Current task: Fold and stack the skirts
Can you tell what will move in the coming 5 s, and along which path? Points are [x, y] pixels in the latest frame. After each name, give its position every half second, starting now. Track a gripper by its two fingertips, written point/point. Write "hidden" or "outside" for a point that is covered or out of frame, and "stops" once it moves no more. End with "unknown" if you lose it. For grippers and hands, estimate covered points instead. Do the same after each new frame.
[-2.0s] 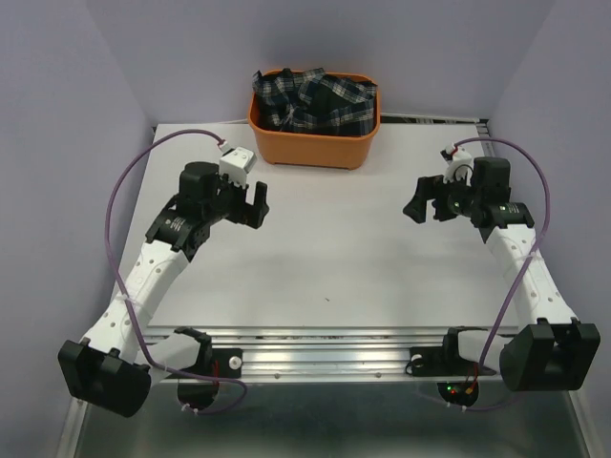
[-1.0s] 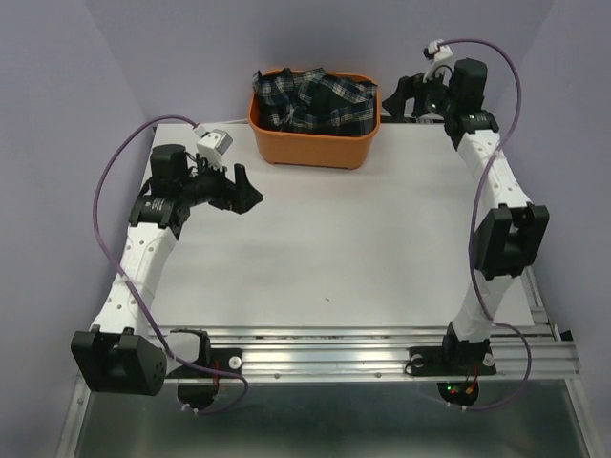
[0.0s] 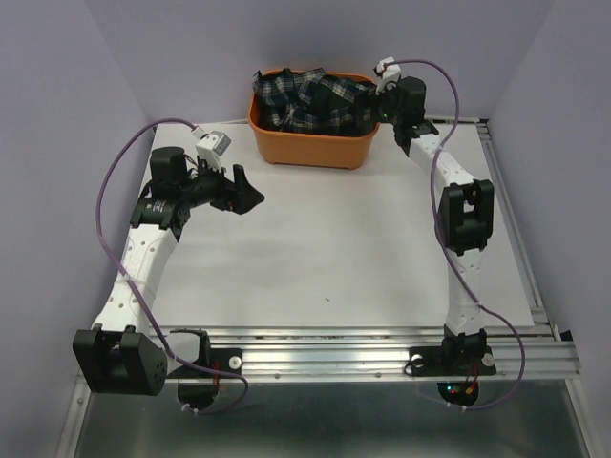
navy plaid skirt: [315, 103] [315, 103] [315, 103] [315, 103] [315, 103] [315, 103] [316, 102] [321, 92] [359, 84] [442, 165] [359, 257]
robot's left gripper: [240, 187]/[264, 196] [239, 187]/[263, 195] [237, 186]/[261, 194] [236, 185]/[260, 192] [233, 187]/[258, 192] [232, 186]/[257, 191] [231, 186]/[256, 191] [227, 182]/[253, 187] [217, 170]/[246, 174] [210, 158]/[241, 168] [222, 203]/[242, 223]
robot's right gripper: [348, 108]/[372, 97] [349, 114]/[360, 108] [351, 110]/[351, 110] [351, 92]/[369, 91] [350, 106]/[366, 107] [354, 115]/[354, 115] [350, 96]/[350, 96] [356, 35]/[356, 35] outside outside [341, 148]/[341, 148]

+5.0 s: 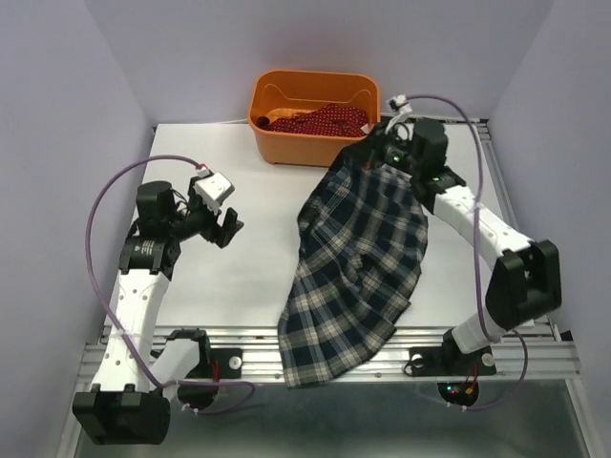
navy plaid skirt: [353, 262] [331, 256] [335, 257] [339, 259] [346, 261] [351, 263] [351, 264] [351, 264] [350, 263] [338, 249] [326, 235]
robot's left gripper: [222, 203]/[242, 223] [258, 221]/[266, 242] [284, 209]/[284, 234] [307, 235]/[299, 258] [347, 273]/[346, 275] [347, 252]/[341, 270] [325, 223]/[320, 242] [323, 235]/[317, 251] [308, 256]/[307, 256] [273, 206]/[273, 206] [269, 220]/[269, 220]
robot's right gripper: [341, 149]/[341, 149] [327, 168]/[327, 168] [340, 176]/[340, 176] [351, 161]/[351, 161] [350, 163]/[350, 163] [357, 169]/[357, 169] [359, 170]/[359, 170] [364, 168]/[364, 168] [371, 165]/[371, 165] [391, 167]/[391, 167] [389, 160]/[389, 160]

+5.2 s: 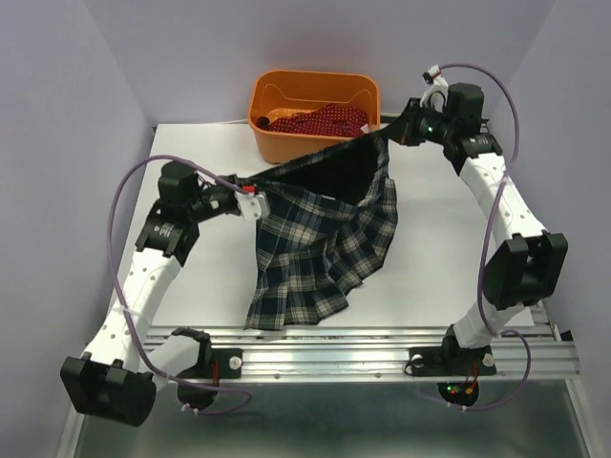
navy plaid skirt: [322, 230] [322, 191] [368, 243] [379, 247] [372, 245] [337, 234] [330, 232] stops
robot's left gripper: [259, 177]/[259, 177] [244, 148]/[244, 148] [323, 262]/[306, 297] [333, 248]/[335, 269] [303, 244]/[306, 252] [255, 201]/[265, 227] [293, 256]/[283, 289] [305, 302]/[285, 330] [310, 301]/[292, 330] [312, 293]/[294, 322] [327, 284]/[306, 310]
robot's right gripper: [386, 128]/[386, 128] [383, 105]/[383, 105] [438, 197]/[456, 189] [448, 202]/[469, 192] [442, 210]/[460, 203] [425, 222]/[437, 218] [431, 248]/[440, 227] [420, 267]/[419, 239] [407, 272]/[403, 250] [408, 279]/[402, 249] [410, 261]/[407, 229]

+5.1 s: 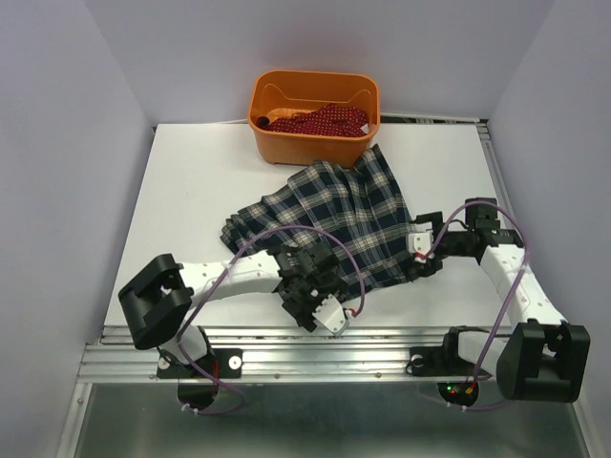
navy plaid skirt: [330, 232] [313, 220] [293, 206] [279, 201] [274, 207] [271, 210] [269, 209] [282, 199] [294, 203] [309, 243] [321, 249]
robot's left gripper: [328, 287]/[305, 312] [320, 298]/[320, 298] [288, 167]/[288, 167] [270, 148]/[270, 148] [256, 153]/[256, 153] [249, 153]/[249, 153] [245, 159]/[245, 159] [206, 152]/[206, 152] [204, 154]/[204, 154] [215, 204]/[215, 204] [231, 189]/[243, 190]
robot's right gripper: [410, 257]/[408, 224] [411, 251]/[412, 218] [415, 241]/[422, 208] [388, 258]/[392, 226] [326, 295]/[323, 265] [305, 282]/[302, 265] [289, 271]/[289, 267] [329, 180]/[329, 180] [386, 149]/[386, 149] [430, 164]/[430, 164] [384, 179]/[386, 178]

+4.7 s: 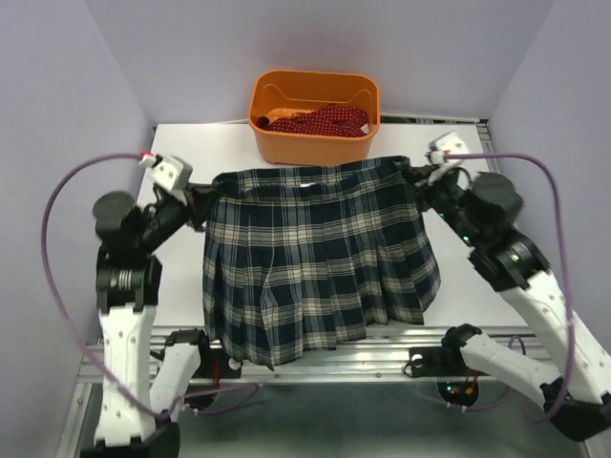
navy plaid skirt: [314, 257] [325, 245] [325, 244] [313, 250] [302, 254] [302, 254] [302, 254] [306, 256] [317, 264] stops
robot's left gripper: [221, 185]/[221, 185] [215, 173]/[239, 174] [222, 195]/[237, 196] [241, 216]/[245, 215] [243, 202]/[247, 202] [239, 167]/[258, 173] [238, 207]/[252, 209] [237, 216]/[248, 216] [246, 218]/[265, 225] [278, 171]/[290, 184] [287, 171]/[296, 181]
robot's right gripper: [408, 165]/[408, 165] [386, 181]/[406, 172] [398, 196]/[413, 191] [383, 244]/[386, 244] [345, 250]/[354, 249] [359, 206]/[375, 196] [374, 215]/[391, 200] [399, 214]/[399, 214] [400, 216]/[412, 209] [394, 207]/[410, 205] [394, 213]/[406, 212]

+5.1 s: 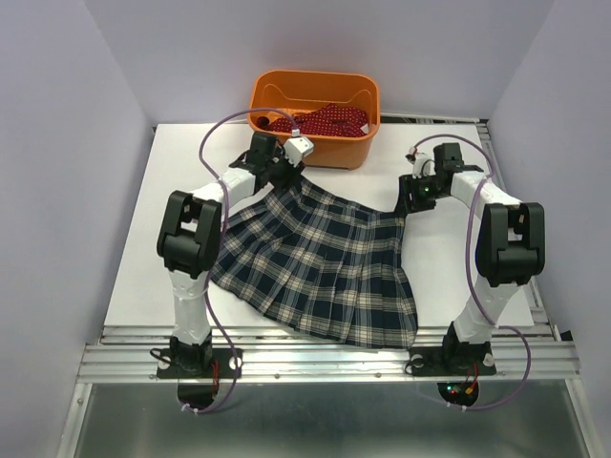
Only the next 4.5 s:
robot's left gripper: [286, 173]/[295, 183] [291, 179]/[291, 179] [291, 181]/[291, 181] [291, 181]/[291, 181] [290, 181]/[290, 181] [287, 182]/[287, 182] [287, 182]/[287, 182] [287, 183]/[287, 183] [275, 181]/[275, 181] [269, 177]/[278, 181]
robot's right gripper: [395, 213]/[406, 212] [396, 213]/[404, 210] [392, 215]/[403, 211] [385, 209]/[394, 202] [389, 219]/[390, 218] [387, 218]/[394, 213] [385, 215]/[391, 209] [386, 222]/[386, 222] [401, 210]/[401, 210] [396, 218]/[396, 218]

